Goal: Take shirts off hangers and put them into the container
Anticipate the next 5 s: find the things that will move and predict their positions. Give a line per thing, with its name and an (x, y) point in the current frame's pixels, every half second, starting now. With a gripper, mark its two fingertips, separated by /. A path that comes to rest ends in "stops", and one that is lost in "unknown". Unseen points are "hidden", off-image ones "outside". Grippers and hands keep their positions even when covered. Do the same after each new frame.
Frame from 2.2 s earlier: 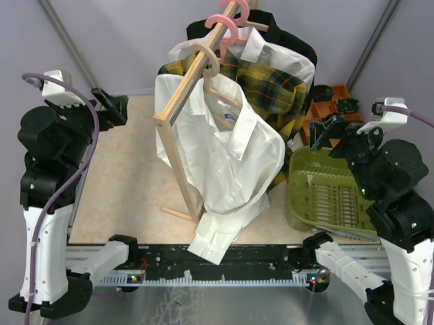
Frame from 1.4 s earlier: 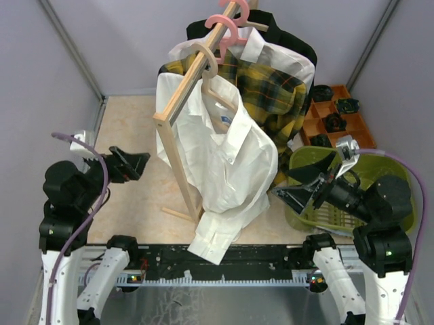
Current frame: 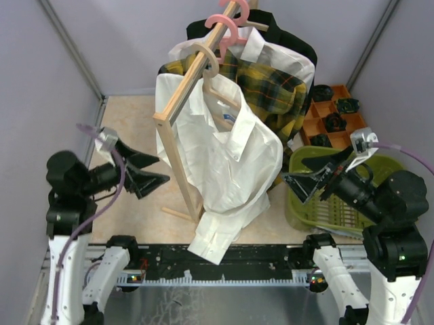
white dress shirt: (218, 162) (218, 162) (218, 162) (215, 162) (209, 161) (208, 159) (201, 154) (186, 147) (183, 145) (186, 147) (186, 150)
beige hanger: (214, 95) (214, 95) (214, 95) (210, 95) (204, 95) (202, 94) (194, 88) (179, 79) (176, 76) (175, 74) (166, 70)
wooden clothes rack: (207, 105) (207, 105) (207, 105) (207, 105) (207, 105) (206, 104) (199, 99) (185, 92) (181, 90) (176, 90) (168, 88)
yellow plaid shirt: (245, 114) (245, 114) (245, 114) (245, 114) (245, 115) (245, 115) (241, 114) (231, 111) (227, 108) (224, 108) (218, 106)
robot's left gripper: (159, 159)/(168, 175) (145, 153)/(164, 159) (138, 155)/(159, 156) (135, 162)/(156, 159) (130, 165)/(151, 161) (124, 169)/(146, 164) (120, 179)/(142, 173) (114, 181)/(137, 173) (111, 182)/(134, 172) (129, 173)/(150, 175) (133, 154)/(153, 150)
robot's right gripper: (282, 172)/(301, 158) (276, 217)/(278, 190) (270, 186)/(276, 173) (245, 210)/(257, 195) (223, 248)/(235, 227) (211, 254)/(224, 235) (186, 241)/(200, 225) (167, 230)/(180, 216) (185, 226)/(198, 211) (223, 210)/(240, 196) (214, 157)/(238, 144)

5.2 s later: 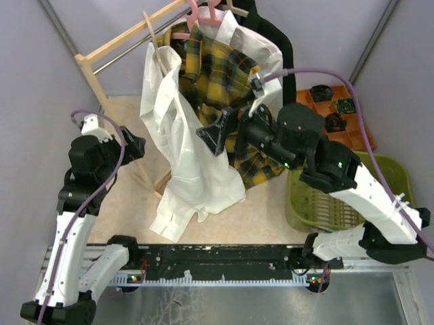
white dress shirt: (186, 152) (185, 152) (184, 153) (186, 154) (188, 156) (188, 156) (188, 155) (189, 153) (206, 179) (222, 204) (221, 209)
beige hanger: (162, 68) (160, 70) (158, 72) (163, 73) (167, 74) (165, 72) (162, 69) (157, 65) (195, 110) (234, 154) (226, 173)
robot's left gripper: (121, 147)/(143, 139) (109, 164)/(131, 154) (116, 168)/(138, 165) (142, 174)/(159, 183) (146, 173)/(162, 184) (142, 169)/(160, 176) (141, 168)/(160, 173) (140, 167)/(159, 171) (141, 166)/(160, 169) (148, 162)/(165, 165) (175, 169)/(182, 178)
robot's right gripper: (198, 130)/(225, 117) (151, 117)/(179, 106) (161, 119)/(173, 113) (160, 105)/(172, 99) (173, 111)/(185, 104) (176, 125)/(187, 118) (160, 102)/(172, 95) (164, 90)/(176, 82) (195, 120)/(205, 111) (239, 148)/(247, 140) (217, 189)/(222, 180)

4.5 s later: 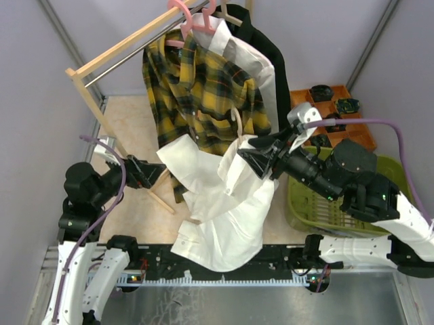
white dress shirt: (222, 204) (221, 209) (220, 213) (221, 215) (220, 216) (205, 216) (200, 219) (199, 220) (201, 220) (211, 221) (217, 224)
beige hanger: (234, 154) (226, 173) (219, 189) (216, 188) (213, 187) (207, 182) (203, 182) (202, 180) (203, 178) (214, 181) (220, 184)
robot's left gripper: (149, 161)/(165, 165) (176, 169)/(183, 179) (193, 183)/(204, 187) (205, 179)/(217, 180) (215, 170)/(216, 170) (210, 157)/(210, 157) (205, 166)/(205, 166) (203, 162)/(203, 162) (195, 156)/(209, 165) (198, 153)/(208, 168) (207, 161)/(200, 177)
robot's right gripper: (239, 149)/(248, 141) (216, 189)/(222, 180) (223, 203)/(227, 195) (224, 202)/(229, 195) (231, 206)/(234, 201) (214, 197)/(232, 183) (205, 174)/(221, 163) (193, 174)/(207, 166) (200, 170)/(202, 169) (207, 180)/(208, 178) (213, 182)/(213, 180)

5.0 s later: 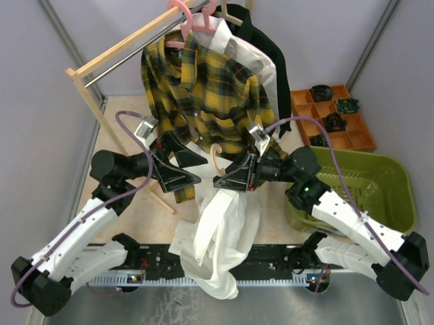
white dress shirt: (217, 223) (217, 226) (217, 224) (217, 218) (220, 219) (224, 219) (223, 217) (222, 214) (221, 212) (221, 209) (220, 206)
beige hanger: (220, 184) (216, 184) (214, 178) (210, 161) (210, 160) (212, 161) (212, 159) (210, 157) (207, 156) (202, 154) (199, 156)
robot's left gripper: (206, 160)/(200, 177) (214, 164)/(204, 180) (215, 168)/(214, 169) (206, 137)/(207, 139) (215, 133)/(218, 134) (207, 136)/(221, 142) (209, 150)/(221, 159) (202, 143)/(216, 150) (209, 146)/(212, 147) (201, 142)/(202, 142) (199, 140)/(201, 141)
robot's right gripper: (213, 182)/(213, 180) (209, 182)/(208, 180) (208, 183)/(207, 179) (213, 164)/(223, 153) (214, 183)/(233, 168) (234, 176)/(235, 175) (231, 173)/(232, 173) (229, 174)/(230, 173) (229, 177)/(230, 176) (236, 165)/(251, 158) (232, 176)/(249, 170)

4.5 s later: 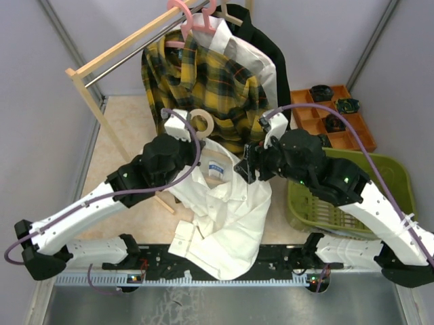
white dress shirt: (221, 209) (220, 206) (219, 203) (217, 205) (216, 207) (217, 208) (218, 209) (217, 209) (214, 207) (205, 194) (205, 196)
beige hanger: (202, 154) (198, 156) (195, 157) (192, 160) (189, 164) (187, 162) (185, 161) (186, 161) (183, 159) (173, 147) (176, 148)
robot's left gripper: (201, 141)/(202, 141) (199, 141)/(201, 141) (192, 146)/(194, 147) (188, 150)/(190, 151) (188, 157)/(190, 158) (187, 148)/(189, 149) (181, 152)/(183, 153) (181, 151)/(184, 152) (182, 152)/(184, 153) (160, 141)/(163, 141) (168, 142)/(171, 141)
robot's right gripper: (235, 167)/(251, 159) (233, 176)/(247, 172) (255, 158)/(255, 158) (258, 156)/(258, 156) (261, 170)/(261, 170) (264, 172)/(264, 172) (258, 177)/(258, 177) (258, 183)/(258, 183) (254, 186)/(254, 186) (261, 178)/(273, 177) (237, 163)/(254, 166)

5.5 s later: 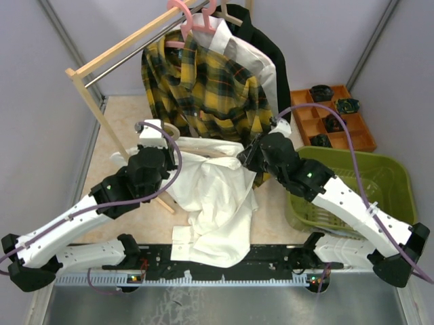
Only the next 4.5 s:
white dress shirt: (205, 196) (205, 201) (206, 204) (207, 203) (208, 202) (209, 202) (210, 202) (213, 203) (213, 207) (213, 209)
beige hanger: (176, 149) (178, 153) (179, 156) (179, 154) (180, 152) (182, 152) (185, 152) (191, 153) (200, 168) (203, 174)
robot's left gripper: (169, 144)/(172, 144) (165, 145)/(168, 145) (171, 148)/(173, 148) (174, 152)/(176, 152) (172, 146)/(175, 146) (173, 147)/(175, 147) (176, 148)/(179, 148) (183, 150)/(185, 150) (162, 144)/(162, 144) (189, 154)/(208, 161)
robot's right gripper: (239, 155)/(242, 156) (243, 178)/(243, 178) (247, 181)/(247, 181) (245, 179)/(246, 179) (238, 172)/(251, 173) (236, 163)/(248, 169) (246, 164)/(247, 164) (260, 160)/(260, 160) (257, 185)/(258, 186) (256, 186)/(256, 187)

